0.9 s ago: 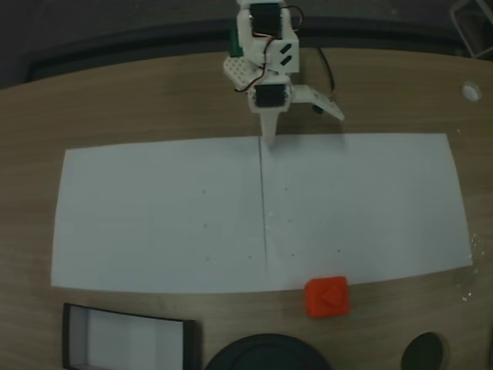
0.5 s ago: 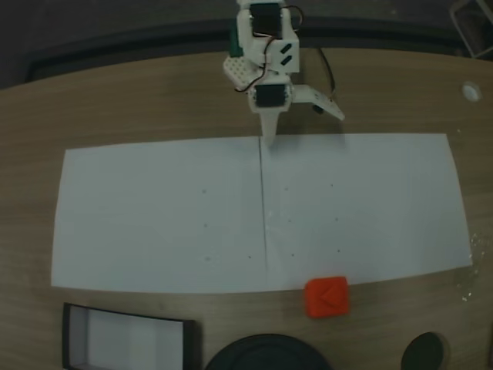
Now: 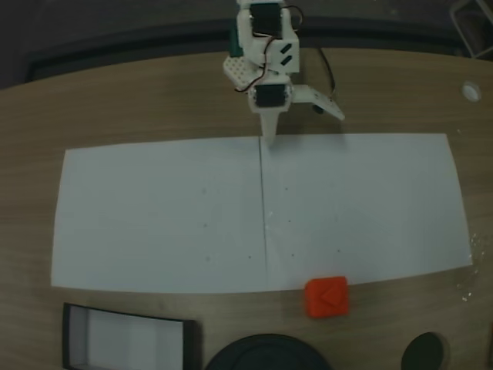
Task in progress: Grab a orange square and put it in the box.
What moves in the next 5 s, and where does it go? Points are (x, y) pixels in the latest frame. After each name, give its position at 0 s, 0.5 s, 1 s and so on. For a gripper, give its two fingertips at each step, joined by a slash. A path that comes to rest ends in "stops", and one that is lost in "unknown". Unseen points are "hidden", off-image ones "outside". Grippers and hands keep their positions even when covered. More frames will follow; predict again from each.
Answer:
orange cube: (327, 297) (327, 297) (327, 297) (327, 297) (327, 297) (295, 301) (217, 313) (160, 319) (107, 324) (103, 329) (98, 335)
gripper: (273, 159)/(273, 159) (296, 143)/(289, 146) (327, 168)/(312, 159) (337, 263)/(324, 227) (354, 297)/(336, 255) (330, 309)/(316, 269) (275, 331)/(274, 311) (45, 291)/(64, 285) (85, 335)/(98, 324) (95, 340)/(120, 318) (143, 328)/(143, 327)

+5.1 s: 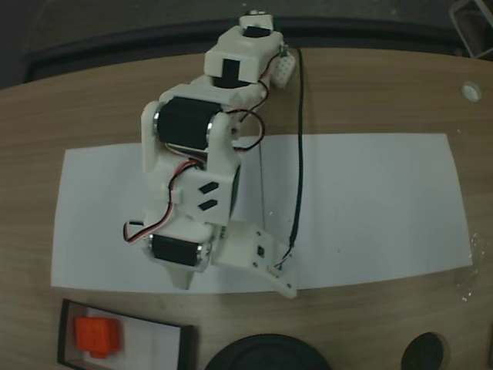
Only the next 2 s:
gripper: (170, 321)/(170, 321) (297, 185)/(297, 185) (294, 46)/(294, 46) (279, 82)/(279, 83) (275, 164)/(275, 164)

